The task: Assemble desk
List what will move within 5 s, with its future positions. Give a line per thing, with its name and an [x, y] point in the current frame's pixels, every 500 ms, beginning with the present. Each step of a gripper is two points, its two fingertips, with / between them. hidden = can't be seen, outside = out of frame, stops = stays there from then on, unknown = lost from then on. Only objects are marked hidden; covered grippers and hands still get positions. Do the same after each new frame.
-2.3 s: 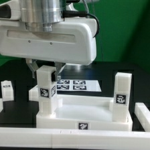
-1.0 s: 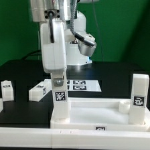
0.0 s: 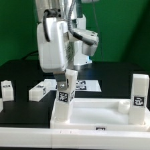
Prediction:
white table leg: [66, 96] [66, 96] [66, 96] [66, 96] [65, 96] [64, 96] [62, 97] [63, 97] stops
gripper: [69, 79]/[64, 88] [63, 79]/[70, 87] [58, 79]/[80, 86] [53, 81]/[84, 84] [59, 82]/[74, 84] [59, 82]/[73, 84] [56, 83]/[67, 86] [61, 84]/[64, 87] [63, 83]/[65, 89] [56, 80]/[73, 87] [50, 82]/[79, 87]

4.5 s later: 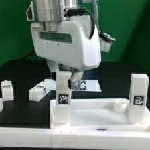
gripper: [56, 80]/[73, 87] [50, 82]/[79, 87] [48, 85]/[81, 87] [53, 86]/[72, 86] [55, 85]/[70, 86] [55, 85]/[69, 87] [57, 85]/[66, 88] [61, 85]/[64, 89] [61, 84]/[66, 91] [58, 83]/[76, 92] [53, 85]/[80, 90]

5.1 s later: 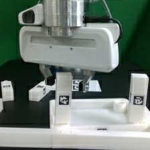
gripper: [52, 85]/[81, 90] [48, 87]/[81, 88] [54, 87]/[73, 87] [56, 87]/[71, 88] [56, 87]/[68, 89] [60, 86]/[67, 90] [62, 86]/[65, 90] [57, 85]/[73, 93] [50, 86]/[78, 91] [47, 88]/[79, 89] [48, 89]/[78, 88]

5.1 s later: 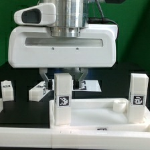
gripper: [52, 89]/[74, 88] [56, 89]/[70, 88] [56, 88]/[69, 90] [58, 88]/[67, 91] [61, 87]/[65, 91] [57, 86]/[69, 93] [50, 87]/[77, 92] [48, 89]/[80, 90] [49, 90]/[76, 89] [55, 90]/[69, 89] [54, 89]/[68, 90]

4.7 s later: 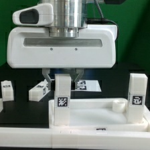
white square tabletop: [96, 118] [96, 118] [97, 118] [97, 118] [97, 118] [97, 118] [97, 118] [96, 118] [98, 120] stops
white table leg: [137, 98] [137, 98] [138, 98] [138, 98] [138, 98] [138, 98] [138, 98] [137, 98] [139, 101] [139, 103] [139, 103]
gripper: [55, 90]/[69, 89] [54, 89]/[67, 90] [57, 88]/[63, 91] [57, 86]/[65, 93] [51, 86]/[74, 93] [46, 88]/[77, 91] [46, 90]/[79, 90] [54, 90]/[70, 90] [54, 90]/[68, 90] [53, 88]/[66, 90] [47, 85]/[73, 88]

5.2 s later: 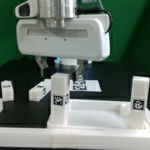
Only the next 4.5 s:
white square tabletop: [99, 120] [99, 120] [99, 120] [99, 120] [99, 120] [99, 120] [99, 120] [99, 120] [99, 121] [89, 114]
white table leg: [139, 103] [139, 103] [139, 103] [139, 103] [139, 103] [139, 103] [139, 103] [139, 103] [141, 102] [130, 95]
gripper: [48, 77]/[74, 81] [53, 75]/[78, 79] [65, 74]/[87, 78] [70, 74]/[86, 80] [80, 78]/[84, 85] [82, 84]/[84, 92] [83, 100]/[86, 112] [83, 105]/[84, 109] [83, 106]/[83, 107] [70, 102]/[71, 103]

